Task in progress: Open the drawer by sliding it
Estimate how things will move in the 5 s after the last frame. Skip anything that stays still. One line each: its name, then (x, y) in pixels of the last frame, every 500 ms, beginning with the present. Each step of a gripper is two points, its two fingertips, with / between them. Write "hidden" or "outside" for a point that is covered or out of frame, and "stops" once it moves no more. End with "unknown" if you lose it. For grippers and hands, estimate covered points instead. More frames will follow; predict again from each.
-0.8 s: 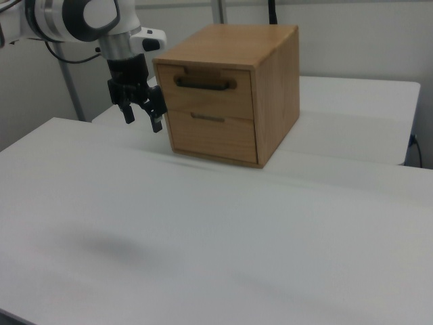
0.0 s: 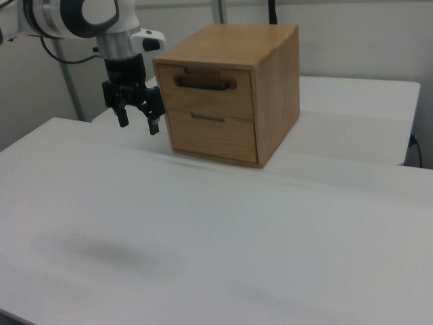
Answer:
wooden drawer with black handle: (206, 92) (206, 92) (206, 92) (206, 92) (206, 92) (203, 95) (200, 99) (197, 102) (191, 108) (183, 115) (178, 120)
robot gripper: (124, 125)/(154, 133) (129, 123)/(158, 134) (144, 111)/(167, 125) (167, 92)/(181, 110) (189, 78)/(192, 98) (193, 80)/(193, 97) (188, 88)/(188, 100) (183, 96)/(184, 103) (172, 108)/(174, 113) (158, 122)/(160, 127) (142, 129)/(154, 139)

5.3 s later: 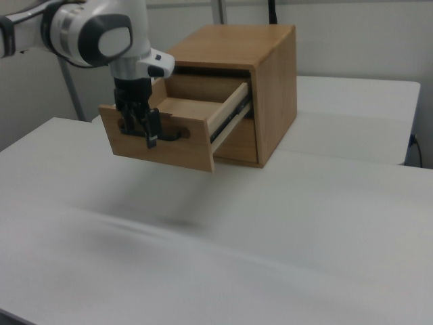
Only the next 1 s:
robot gripper: (130, 132)/(152, 147) (128, 133)/(156, 143) (126, 134)/(161, 139)

